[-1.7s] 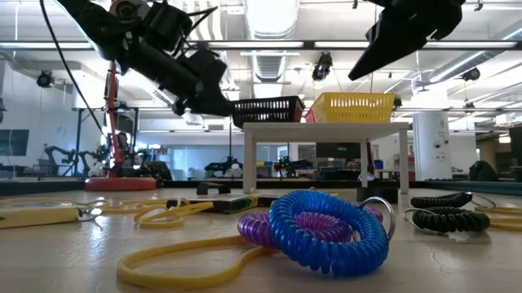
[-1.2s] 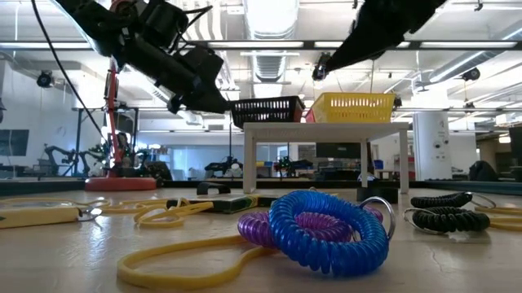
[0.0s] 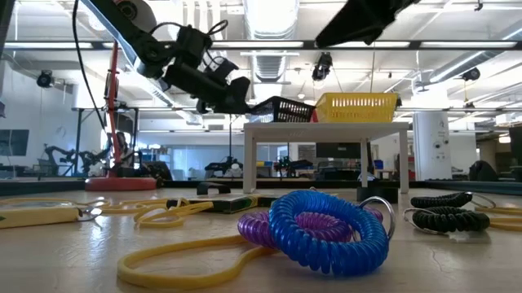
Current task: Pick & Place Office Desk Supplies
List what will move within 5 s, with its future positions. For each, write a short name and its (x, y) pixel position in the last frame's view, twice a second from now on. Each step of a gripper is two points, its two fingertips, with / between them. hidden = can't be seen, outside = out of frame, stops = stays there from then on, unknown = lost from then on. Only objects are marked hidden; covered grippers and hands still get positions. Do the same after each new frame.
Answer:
robot's left gripper: (246, 112)/(251, 111) (219, 106)/(223, 104) (211, 116)/(214, 113) (207, 122)/(211, 119) (206, 125)/(209, 122) (207, 124)/(210, 120) (203, 128)/(206, 125) (203, 123)/(206, 118) stops
robot's right gripper: (316, 42)/(316, 45) (291, 79)/(292, 79) (289, 108)/(286, 107) (281, 87)/(281, 87) (277, 93)/(277, 93) (318, 67)/(320, 67) (377, 91)/(380, 91) (370, 114)/(372, 114) (375, 107)/(377, 107) (393, 110)/(395, 110) (380, 105)/(382, 106)

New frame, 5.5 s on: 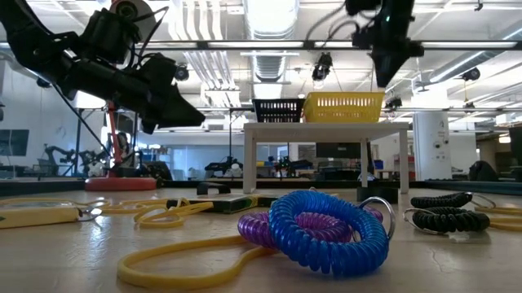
black coil keychain: (445, 201) (445, 201) (445, 201) (447, 202) (378, 125) (291, 29) (285, 38) (287, 42) (289, 37) (294, 37) (298, 61)
robot's left gripper: (202, 124)/(205, 120) (200, 129)/(203, 125) (201, 127)/(204, 121) (203, 122)/(206, 116) (211, 93)/(212, 85) outside (296, 25)/(301, 16) (282, 25)/(288, 15) (284, 41)/(289, 36) (274, 31)/(274, 30) (297, 60)/(298, 60)
robot's right gripper: (381, 86)/(383, 86) (420, 88)/(422, 90) (424, 164)/(430, 169) (438, 210)/(435, 208) (357, 136)/(358, 136) (298, 17)/(299, 18) (290, 11)/(290, 12) (296, 30)/(296, 30) (293, 27)/(294, 27) (334, 37)/(337, 37) (364, 74)/(366, 74)

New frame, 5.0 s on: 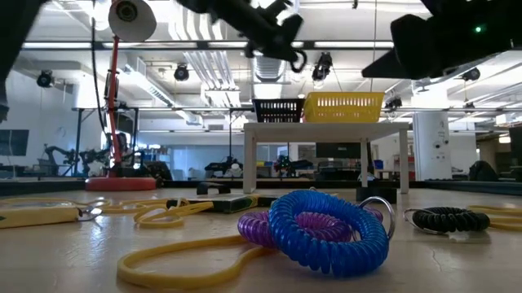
black coil keychain: (298, 61) (320, 98) hidden hidden hidden hidden hidden hidden hidden hidden hidden
yellow rubber band: (502, 217) (502, 217) (502, 217) (502, 217) (502, 217) (502, 217) (502, 217) (502, 217) (502, 217) (458, 167) (401, 104)
robot's left gripper: (297, 60)/(298, 60) (315, 94)/(318, 94) (293, 79)/(301, 77) (310, 28)/(313, 18) (330, 5)/outside (327, 15)/(332, 1) (276, 3)/outside (257, 16)/outside (253, 22)/(249, 5) (256, 21)/(253, 5) (257, 16)/outside
robot's right gripper: (364, 74)/(366, 74) (371, 68)/(374, 68) (371, 67)/(374, 68) (408, 120)/(404, 125) outside outside (425, 92)/(425, 92) (514, 129)/(504, 131) outside/(509, 194) outside (388, 108)/(388, 108)

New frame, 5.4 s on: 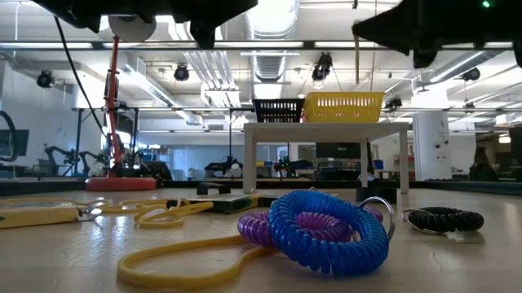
yellow rubber band: (356, 54) (337, 57) (324, 75) hidden hidden hidden hidden hidden hidden hidden hidden
black tape roll: (377, 195) (377, 195) (377, 195) (377, 195) (377, 195) (377, 195) (377, 195) (377, 195) (377, 195) (377, 195) (338, 154)
robot's left gripper: outside (251, 49)/(257, 41) (241, 79)/(249, 77) (236, 71)/(245, 70) (238, 74)/(246, 73) (239, 89)/(246, 87) (238, 103)/(245, 99) (244, 95)/(251, 91) stops
robot's right gripper: (351, 32)/(351, 32) (334, 18)/(334, 18) (320, 60)/(320, 60) (276, 68)/(276, 68) (260, 64)/(260, 64) (268, 85)/(268, 85) (282, 80)/(285, 82) (306, 83)/(306, 85) (401, 166)/(402, 169) (373, 198)/(373, 198) (351, 172)/(350, 172)

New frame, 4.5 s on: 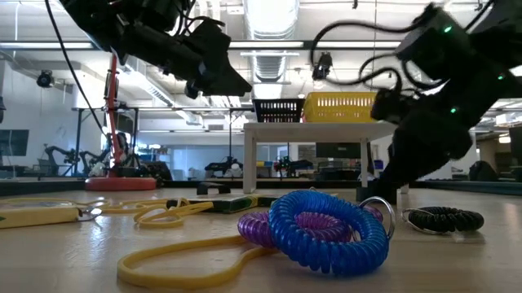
black tape roll: (377, 195) (338, 154) (307, 127) (277, 104) hidden hidden hidden hidden hidden hidden hidden
robot's left gripper: (245, 93)/(251, 89) (246, 93)/(252, 88) (247, 92)/(253, 86) (246, 94)/(252, 89) (245, 96)/(251, 92) (249, 86)/(253, 82) (254, 72)/(258, 67) (256, 109)/(253, 103) (257, 135)/(252, 131) (271, 155)/(271, 154) (272, 201)/(272, 201)
robot's right gripper: (373, 198)/(373, 198) (351, 172)/(350, 172) (267, 59)/(267, 59) (269, 98)/(272, 99) (276, 86)/(279, 89) (278, 57)/(279, 60) (281, 53)/(284, 55) (301, 72)/(300, 79) (330, 155)/(338, 164) (335, 196)/(349, 208) (313, 188)/(325, 199)

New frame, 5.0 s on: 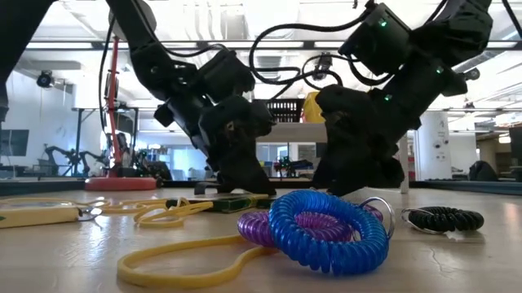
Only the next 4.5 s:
Crayola crayon box: (295, 201) (299, 201) (300, 201) (306, 201) (307, 185) (307, 161) (323, 173) (344, 201) stops
Crayola crayon box: (215, 203) (215, 203) (215, 203) (219, 202) (224, 201) (228, 200) stops
robot's left gripper: (272, 201)/(272, 201) (291, 165)/(291, 165) (252, 161)/(251, 160) (268, 199)/(268, 199) (269, 201)/(269, 200) (281, 185)/(281, 184) (244, 149)/(244, 149) (262, 132)/(263, 132) (298, 176)/(298, 176) (306, 201)/(306, 201)
robot's right gripper: (313, 188)/(325, 199) (303, 162)/(311, 174) (329, 183)/(339, 198) (330, 182)/(339, 202) (313, 156)/(322, 181) (312, 109)/(317, 138) (314, 86)/(311, 105) (347, 93)/(339, 102) (376, 174)/(387, 181) (363, 188)/(376, 203)

